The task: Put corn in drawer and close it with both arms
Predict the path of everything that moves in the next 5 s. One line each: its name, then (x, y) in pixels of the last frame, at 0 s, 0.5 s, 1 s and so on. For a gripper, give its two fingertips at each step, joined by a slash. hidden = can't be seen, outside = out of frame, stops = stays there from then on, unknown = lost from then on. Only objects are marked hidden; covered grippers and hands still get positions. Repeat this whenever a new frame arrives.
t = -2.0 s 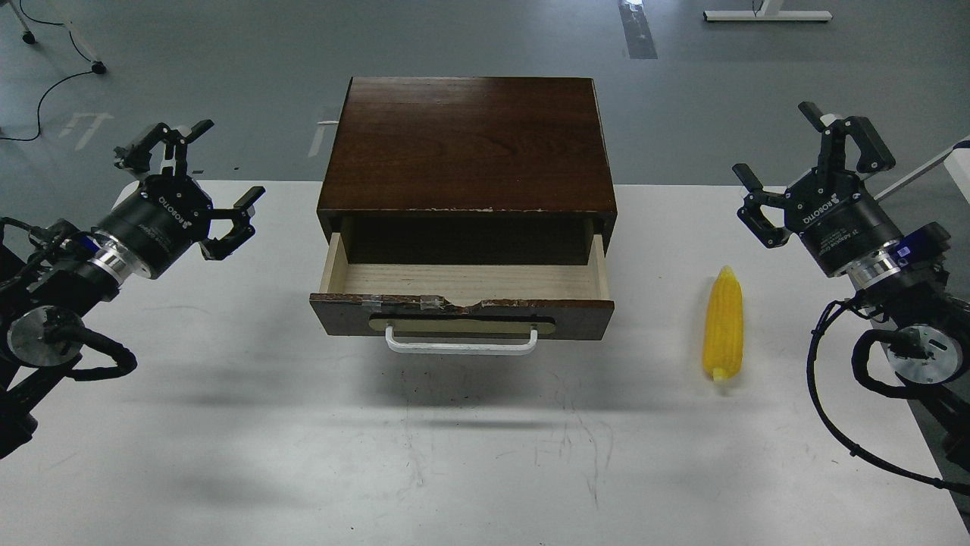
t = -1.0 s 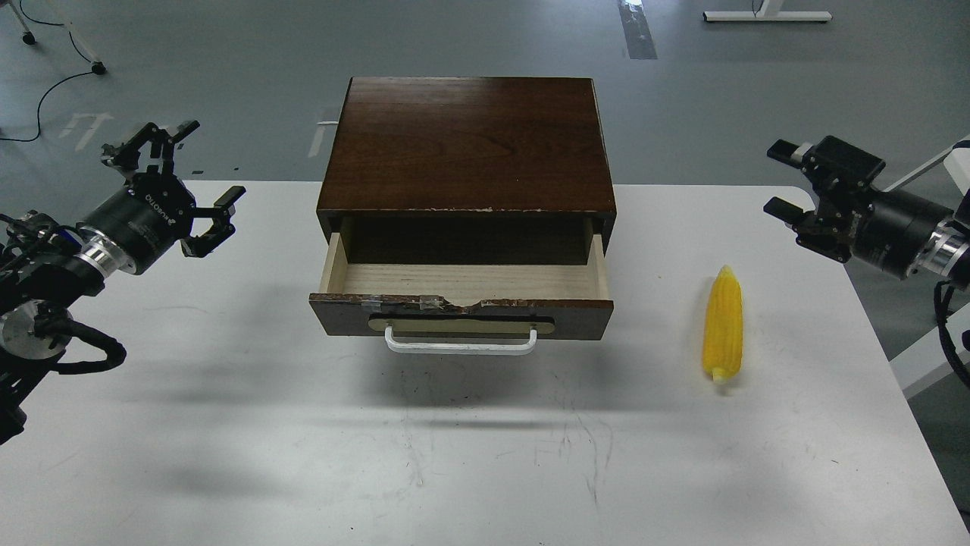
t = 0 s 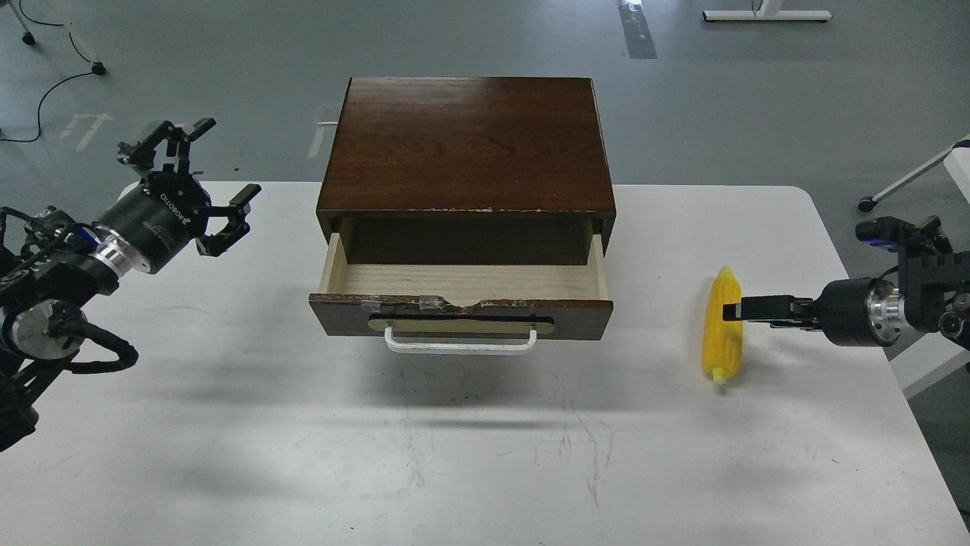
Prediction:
yellow corn cob: (724, 325) (724, 325) (717, 323) (696, 138) (579, 183) (483, 237) (473, 255) (473, 277) (490, 260) stops
robot's left gripper: (201, 114)/(248, 174) (202, 115)/(249, 175) (207, 118)/(252, 178) (199, 112)/(245, 173) (196, 109)/(242, 170) (174, 103)/(221, 165) (169, 102)/(217, 164) (164, 101)/(213, 163) (147, 88)/(199, 151) (156, 61)/(207, 127) (436, 66)/(433, 106)
robot's right gripper: (730, 314)/(772, 323) (715, 329)/(746, 334) (719, 330)/(719, 330) (692, 134)/(692, 134) (502, 154)/(502, 154) (504, 253)/(505, 251) (492, 279)/(499, 239) (472, 272)/(490, 207) (553, 33)/(594, 52) (766, 99)/(744, 161) (770, 154)/(738, 212)

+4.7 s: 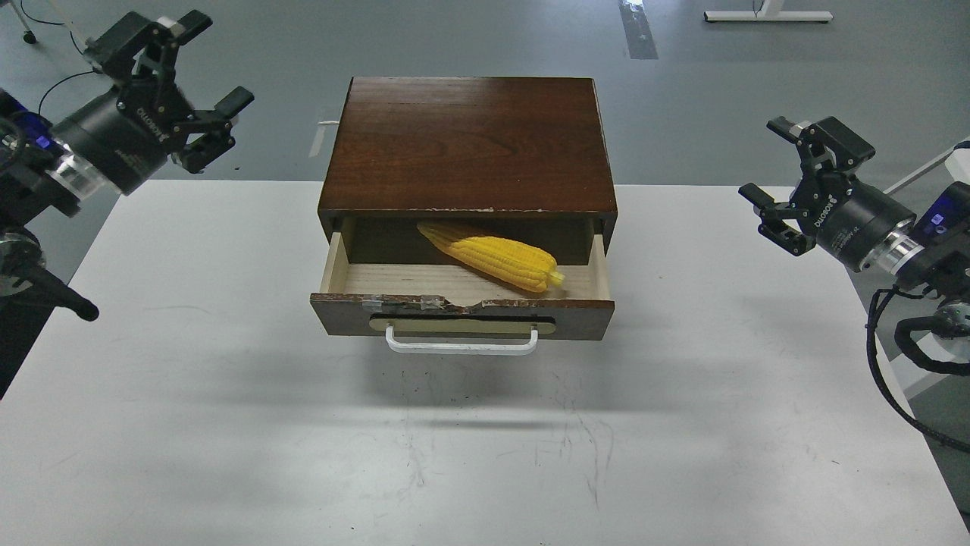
yellow corn cob: (494, 256) (494, 256) (494, 256) (494, 256) (494, 256) (493, 252) (491, 242) (492, 230) (497, 221) hidden hidden
wooden drawer with white handle: (462, 284) (462, 284) (462, 284) (462, 284) (462, 284) (462, 279) (462, 268) (464, 256) (464, 245) (465, 240) (465, 234)
robot's left gripper: outside/(259, 69) (578, 241)/(563, 231) (568, 434)/(568, 434) (504, 392)/(504, 392) (487, 364)/(487, 364) (478, 345)/(478, 345) (470, 332)/(470, 332) (453, 315)/(453, 315) (452, 298)/(452, 298) (446, 288)/(446, 288) (441, 278)/(441, 278)
robot's right gripper: (781, 129)/(751, 189) (770, 161)/(739, 218) (772, 174)/(742, 230) (769, 188)/(741, 244) (767, 189)/(739, 245) (766, 192)/(738, 248) (764, 197)/(736, 253) (762, 201)/(735, 256) (763, 211)/(736, 266) stops

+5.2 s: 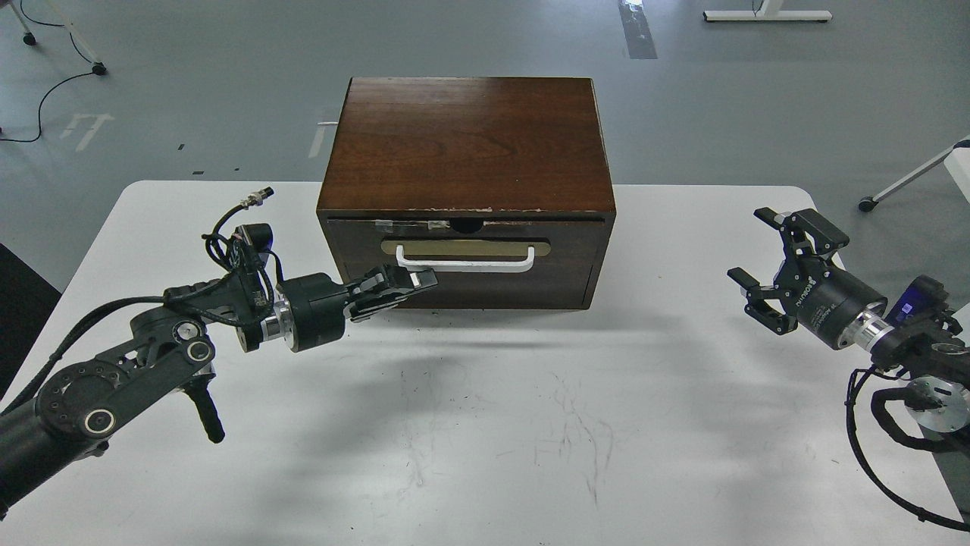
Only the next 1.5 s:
robot's left gripper: (439, 272)/(439, 272) (435, 275)/(435, 275) (336, 174)/(350, 230) (191, 176)/(239, 233)
robot's right gripper: (763, 215)/(737, 270) (764, 216)/(737, 271) (766, 211)/(738, 265) (774, 168)/(734, 223)

